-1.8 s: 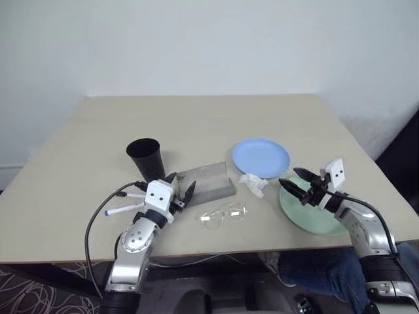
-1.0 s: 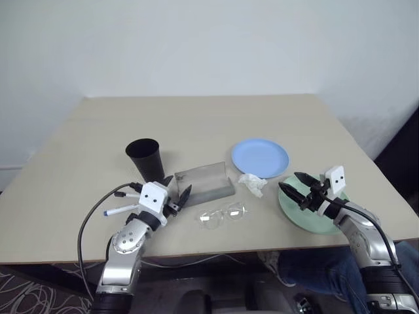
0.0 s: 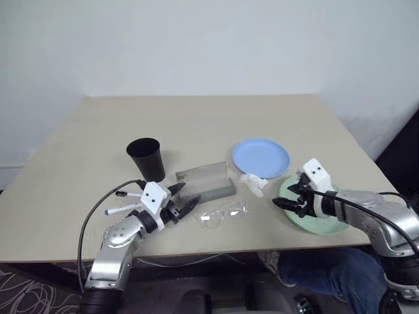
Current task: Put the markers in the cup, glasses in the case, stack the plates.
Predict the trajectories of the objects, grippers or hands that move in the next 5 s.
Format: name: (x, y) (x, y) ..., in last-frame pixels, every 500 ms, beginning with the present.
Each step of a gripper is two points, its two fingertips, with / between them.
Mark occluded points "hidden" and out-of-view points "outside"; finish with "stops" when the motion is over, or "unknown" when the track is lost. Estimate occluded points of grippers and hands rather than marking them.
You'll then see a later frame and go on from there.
green plate: (314, 205) (314, 205) (324, 199) (327, 191) (328, 175) (296, 144) (268, 137) (262, 152) stops
left gripper: (185, 183)/(200, 197) (206, 191)/(218, 207) (208, 190)/(220, 207) (210, 189)/(222, 206) (211, 189)/(223, 205) (211, 187)/(223, 203) stops
right gripper: (287, 188)/(272, 200) (280, 192)/(272, 211) (292, 196)/(287, 208) (299, 197)/(296, 203) (304, 184)/(302, 190) (279, 158)/(277, 162) (258, 145)/(254, 153) (254, 147)/(248, 161) (253, 166)/(249, 181) (253, 175)/(248, 191) (253, 181)/(250, 188)

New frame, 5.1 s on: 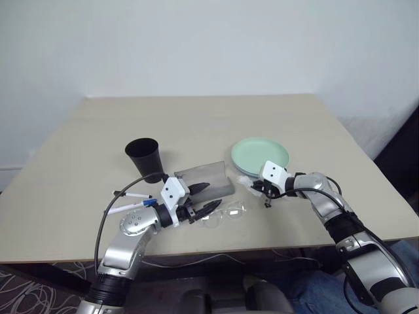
crumpled white tissue: (251, 185) (251, 156) (257, 160) stops
left gripper: (210, 184)/(222, 200) (209, 184)/(221, 200) (208, 185)/(220, 201) (204, 183)/(215, 199) (203, 185)/(207, 204) (216, 191)/(214, 209) (222, 199)/(219, 216) (223, 202)/(220, 219) (226, 204)/(224, 217) (225, 207)/(225, 210) (224, 202)/(224, 205)
right gripper: (253, 183)/(251, 187) (257, 153)/(253, 157) (263, 145)/(254, 157) (260, 154)/(252, 169) (259, 170)/(252, 186) (257, 178)/(251, 193) (257, 182)/(250, 197) (260, 190)/(254, 206) (261, 194)/(256, 210) stops

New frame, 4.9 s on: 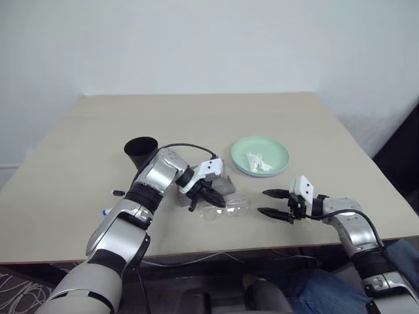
clear-framed glasses: (225, 209) (220, 196) (214, 183) (208, 177) (204, 185) (204, 189) (204, 189) (204, 189) (205, 190) (206, 190) hidden
grey glasses case: (205, 184) (205, 184) (205, 184) (205, 184) (205, 184) (205, 184) (205, 184) (205, 184) (206, 188) (208, 192) (208, 193)
left gripper: (225, 205)/(225, 207) (221, 192)/(220, 194) (216, 179)/(215, 181) (209, 173)/(209, 176) (205, 184)/(205, 187) (206, 183)/(206, 192) (205, 165)/(205, 171) (200, 158)/(199, 161) (203, 169)/(203, 171) (207, 179)/(206, 182) (201, 183)/(200, 185)

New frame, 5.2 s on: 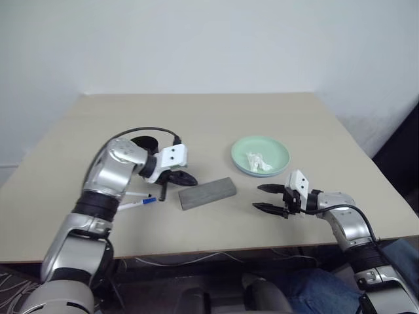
white marker with blue cap: (130, 207) (130, 207) (130, 207) (130, 207) (130, 207) (138, 201) (163, 181) (162, 150) (153, 138) (144, 127) (147, 144)
left gripper: (198, 183)/(197, 184) (153, 192)/(151, 206) (131, 200)/(128, 219) (129, 202)/(127, 219) (134, 202)/(132, 215) (143, 199)/(142, 204) (165, 179)/(165, 183) (164, 148)/(166, 152) (155, 136)/(157, 139) (145, 124)/(149, 126) (143, 127)/(155, 133)
right gripper: (257, 187)/(252, 203) (255, 188)/(250, 204) (252, 187)/(247, 204) (251, 188)/(246, 204) (251, 189)/(246, 205) (251, 189)/(246, 205) (251, 189)/(246, 205) (251, 186)/(246, 202) (250, 180)/(246, 196) (250, 174)/(246, 191) (251, 166)/(246, 182)

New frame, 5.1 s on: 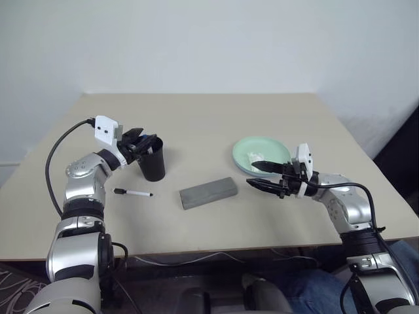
white marker with black cap: (133, 194) (133, 194) (133, 194) (133, 194) (133, 194) (133, 194) (131, 196) (128, 204) (136, 198) (166, 166) (156, 141)
left gripper: (143, 128)/(156, 135) (140, 106)/(158, 120) (142, 98)/(155, 119) (146, 156)/(142, 184) (138, 181)/(131, 207) (141, 188)/(135, 212) (136, 193)/(130, 213) (136, 200)/(134, 205) (144, 195)/(143, 199) (172, 161)/(173, 166) (159, 134)/(162, 138)

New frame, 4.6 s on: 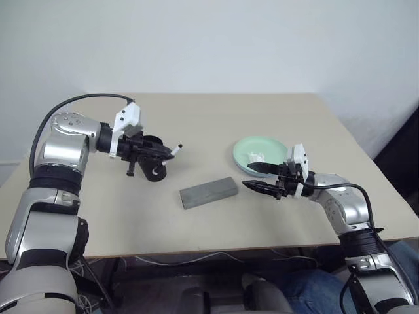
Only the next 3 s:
white marker with black cap: (167, 160) (154, 136) (143, 119) (142, 123) hidden hidden hidden
left gripper: (173, 153)/(174, 158) (156, 129)/(159, 133) (142, 110)/(147, 113) (139, 115)/(147, 118) (137, 112)/(155, 122) (152, 115)/(169, 126) (173, 151)/(187, 163)

